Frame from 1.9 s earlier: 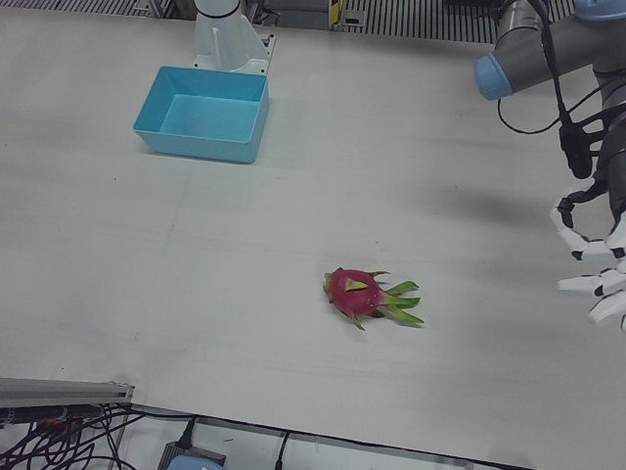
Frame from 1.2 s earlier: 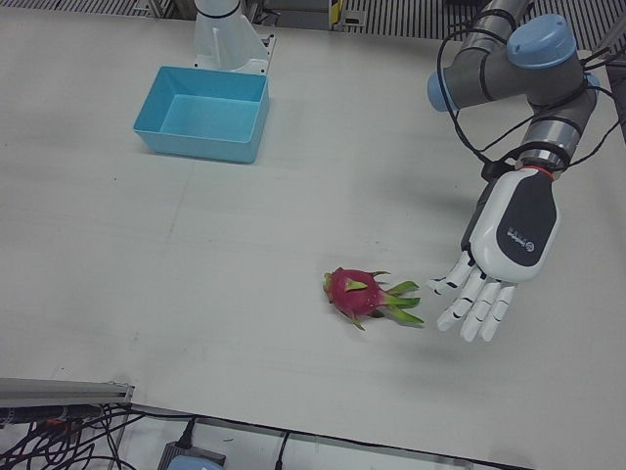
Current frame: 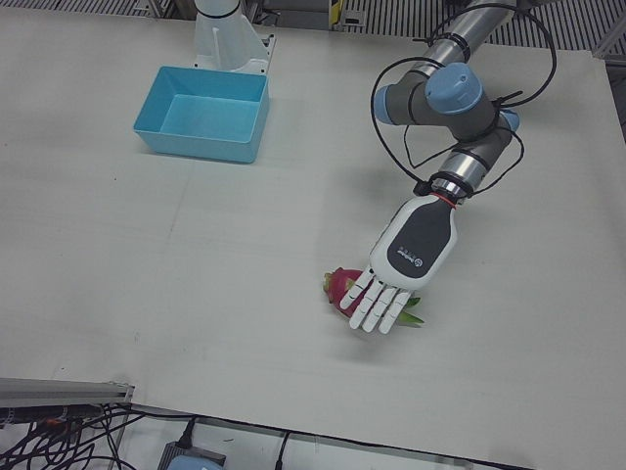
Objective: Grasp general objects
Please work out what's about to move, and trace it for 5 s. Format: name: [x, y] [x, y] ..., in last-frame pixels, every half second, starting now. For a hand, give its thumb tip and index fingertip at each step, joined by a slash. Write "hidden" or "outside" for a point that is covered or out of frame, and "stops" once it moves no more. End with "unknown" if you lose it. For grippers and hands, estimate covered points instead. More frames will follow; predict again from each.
five-fingered robot hand: [365, 288]/[343, 305] [362, 285]/[338, 304] [361, 281]/[336, 302] [363, 276]/[338, 297] [362, 273]/[337, 294] [354, 275]/[326, 300] [346, 277]/[315, 306] [351, 276]/[318, 308] [357, 275]/[322, 310] [363, 274]/[326, 311] [367, 273]/[329, 312]

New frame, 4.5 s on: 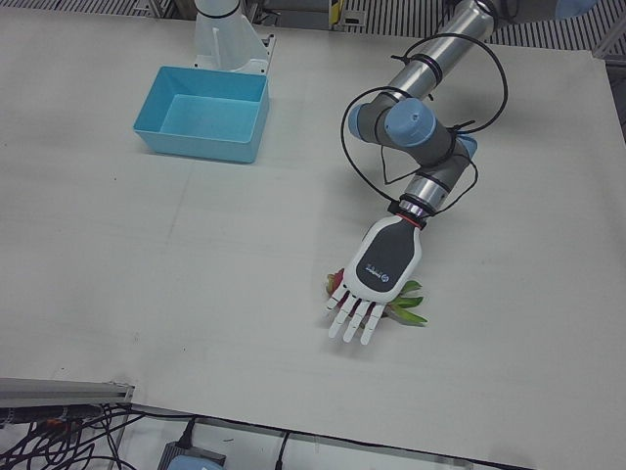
pink dragon fruit: [370, 297] [370, 297] [371, 297] [373, 294] [378, 287] [382, 276] [379, 277] [344, 249] [294, 208] [233, 144] [164, 65]
five-fingered robot hand: [364, 274]/[327, 311] [368, 273]/[329, 312] [371, 272]/[332, 312] [373, 269]/[337, 309] [374, 264]/[343, 304] [374, 258]/[347, 298] [371, 258]/[343, 297] [337, 231]/[304, 264] [290, 193]/[250, 218] [231, 132]/[189, 147] [165, 55]/[122, 59]

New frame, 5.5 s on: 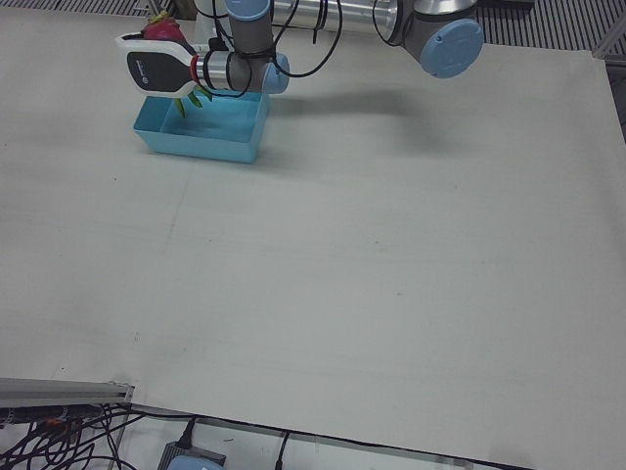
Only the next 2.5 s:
pink dragon fruit: [174, 55] [210, 73] [220, 78] [219, 90] [218, 102] [217, 110]
five-fingered robot hand: [178, 47]/[134, 47] [217, 62]/[174, 67] [239, 72]/[179, 78] [249, 103]/[192, 116] [259, 134]/[205, 154] [266, 155]/[213, 179]

